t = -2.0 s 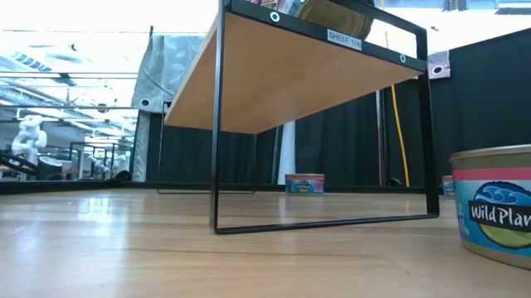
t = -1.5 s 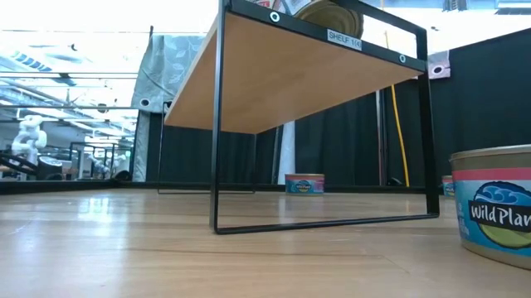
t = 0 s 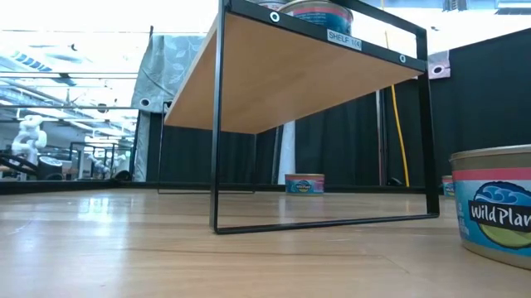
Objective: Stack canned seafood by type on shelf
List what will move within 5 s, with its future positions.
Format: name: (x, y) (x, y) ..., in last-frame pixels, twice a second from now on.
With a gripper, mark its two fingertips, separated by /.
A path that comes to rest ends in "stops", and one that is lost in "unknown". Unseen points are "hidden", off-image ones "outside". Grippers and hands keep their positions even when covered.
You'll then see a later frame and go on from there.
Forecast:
blue Wild Planet can: (304, 185) (304, 185) (304, 185) (304, 185) (304, 185) (303, 185) (303, 184) (303, 184) (311, 180) (319, 175) (320, 175)
robot's right gripper: outside outside (360, 50)/(360, 50) (331, 121)/(331, 121) (320, 156)/(320, 156) (319, 173)/(319, 173) (318, 167)/(318, 167) (320, 176)/(320, 176) (344, 196)/(344, 196) (363, 164)/(363, 164) (347, 135)/(339, 130)

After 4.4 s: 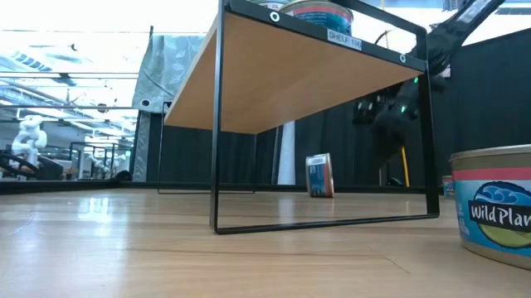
blue Wild Planet can: (319, 175) (319, 175) (320, 175) (321, 175) (323, 175) (327, 175) (343, 175) (343, 175) (342, 175) (372, 182) (393, 186)
robot's right gripper: (366, 180)/(366, 180) (351, 135)/(345, 132) (335, 146)/(326, 139) (330, 154)/(322, 150) (335, 157)/(327, 154) (342, 155)/(335, 154) (351, 141)/(349, 142) (343, 135)/(362, 135) (329, 154)/(357, 151) (333, 179)/(360, 169) (381, 190)/(395, 175)

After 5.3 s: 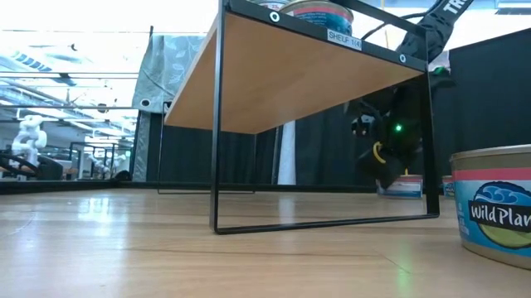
blue Wild Planet can: (399, 186) (400, 186) (411, 186) (410, 183) (406, 179) (400, 175) (400, 175) (403, 175) (406, 175) (409, 162) (402, 121)
robot's right gripper: (388, 190)/(396, 181) (386, 175)/(390, 171) (404, 167)/(404, 166) (418, 175)/(418, 175) (426, 186)/(426, 186) (410, 150)/(411, 150) (401, 132)/(392, 125) (401, 147)/(392, 144) (411, 176)/(399, 176) (407, 165)/(402, 167) (393, 92)/(390, 103)

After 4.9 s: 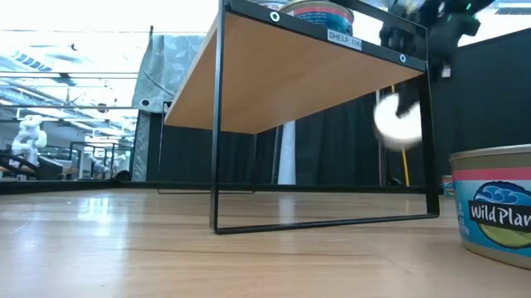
robot's right gripper: (400, 121)/(396, 128) outside/(384, 14) outside outside outside outside/(315, 18) outside/(319, 41) outside/(317, 40) outside/(346, 11) (417, 66)/(427, 78) (446, 140)/(449, 138)

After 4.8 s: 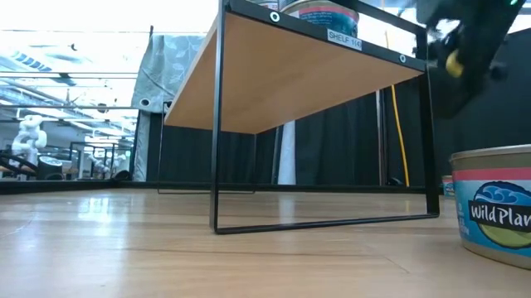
blue Wild Planet can: (464, 186) (464, 186) (461, 186) (457, 186) (448, 186) (439, 186) (432, 186) (422, 182) (406, 175) (392, 175) (384, 175)
robot's right gripper: (433, 119)/(446, 115) (449, 153)/(449, 153) (454, 176)/(454, 176) (443, 178)/(443, 178) (430, 174)/(430, 174) (425, 173)/(426, 173) (418, 173)/(418, 173) (407, 178)/(407, 178) (419, 182)/(419, 182) (412, 122)/(411, 122) (403, 113)/(394, 115)

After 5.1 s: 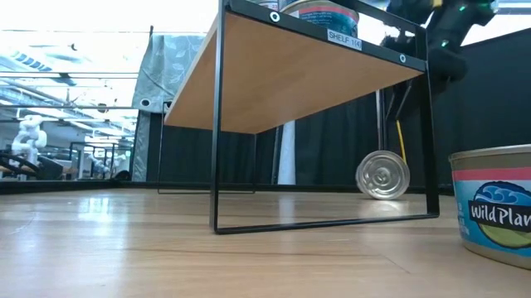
blue Wild Planet can: (382, 175) (382, 175) (384, 175) (394, 158) hidden hidden hidden hidden hidden hidden hidden
robot's right gripper: (399, 119)/(389, 122) (386, 150)/(376, 149) (384, 172)/(373, 172) (390, 174)/(385, 175) (400, 64)/(396, 78) outside outside outside outside outside outside

